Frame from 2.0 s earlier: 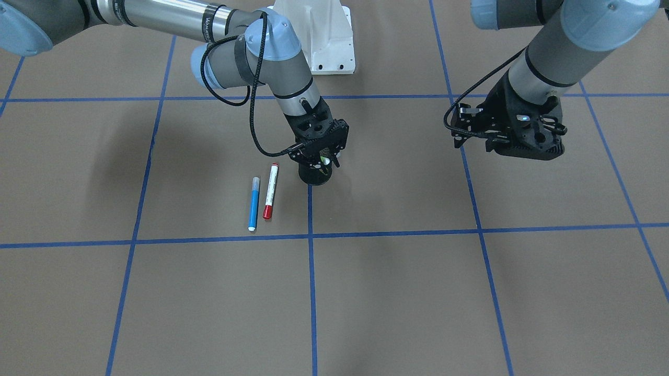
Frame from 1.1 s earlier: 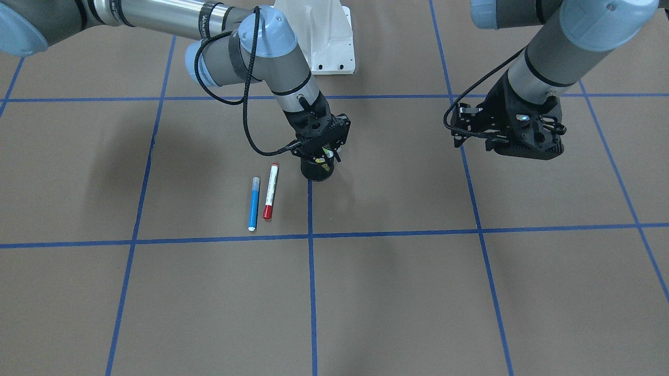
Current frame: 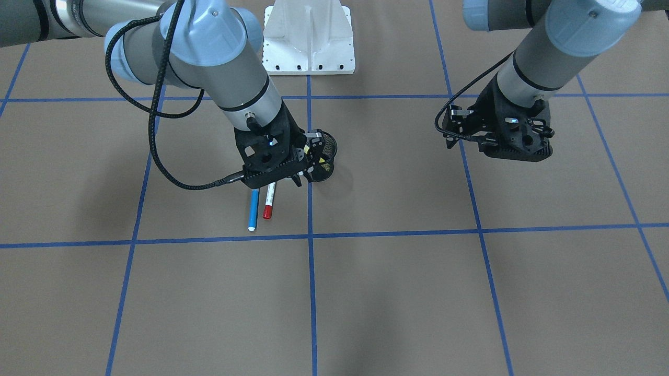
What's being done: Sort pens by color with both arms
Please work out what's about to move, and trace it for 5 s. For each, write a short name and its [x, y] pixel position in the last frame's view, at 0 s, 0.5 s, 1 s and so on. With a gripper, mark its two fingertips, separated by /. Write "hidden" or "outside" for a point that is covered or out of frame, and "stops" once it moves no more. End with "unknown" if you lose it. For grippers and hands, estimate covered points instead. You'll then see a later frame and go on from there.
green marker: [301, 166] hidden hidden hidden hidden hidden [294, 209] stops
robot's left gripper: [479, 148]/[449, 145] [474, 146]/[445, 143] [474, 144]/[444, 141] [474, 145]/[444, 142] [474, 145]/[444, 142] [469, 145]/[439, 142] [418, 138]/[388, 140] [382, 147]/[353, 141] [348, 155]/[323, 142] [328, 151]/[304, 138] [316, 156]/[293, 144]
robot's right gripper: [310, 180]/[302, 183] [304, 213]/[295, 215] [293, 225]/[285, 226] [298, 213]/[290, 214] [297, 210]/[290, 212] [306, 215]/[278, 221] [263, 224]/[219, 242] [233, 225]/[188, 247] [224, 229]/[178, 251] stops

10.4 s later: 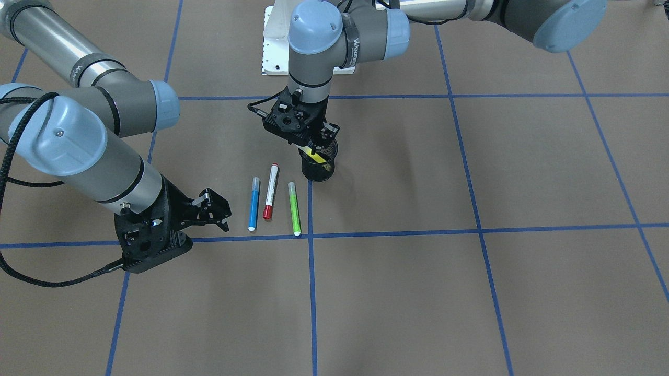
robot's left gripper: [313, 154]/[292, 144] [317, 163]/[295, 155] [312, 154]/[290, 147] [310, 151]/[289, 144] [309, 150]/[288, 144] [310, 153]/[292, 148] [308, 154]/[294, 149] [311, 158]/[298, 155] [317, 161]/[304, 158] stops

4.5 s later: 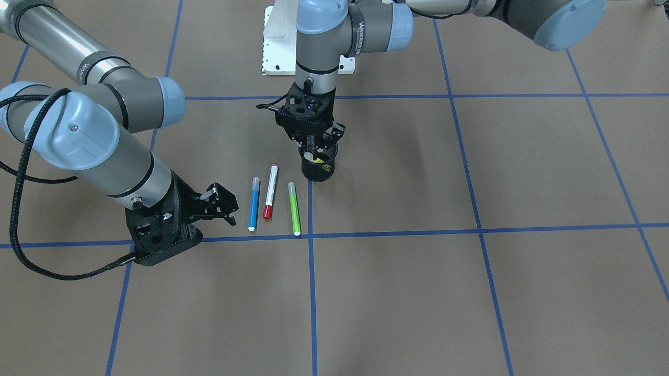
yellow marker: [316, 160] [317, 160] [317, 161] [318, 159] [319, 155] [320, 152] [322, 167] [324, 194] [326, 212] [324, 217] [323, 223]
robot's left gripper: [315, 160]/[305, 157] [317, 162]/[307, 159] [316, 162]/[309, 161] [317, 163]/[310, 161] [315, 159]/[308, 158] [320, 155]/[313, 153] [330, 161]/[322, 159] [324, 203]/[316, 201] [330, 223]/[322, 222] [330, 218]/[323, 217] [325, 212]/[318, 211]

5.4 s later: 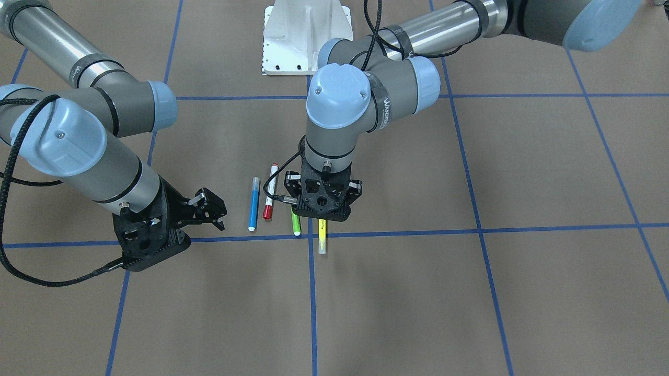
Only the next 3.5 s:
robot's left gripper: [329, 211]/[311, 209] [350, 216]/[315, 211] [462, 237]/[410, 227] [641, 248]/[581, 232] outside outside outside outside
robot's right gripper: [222, 228]/[178, 249] [196, 239]/[150, 260] [76, 274]/[22, 297] outside outside outside outside outside

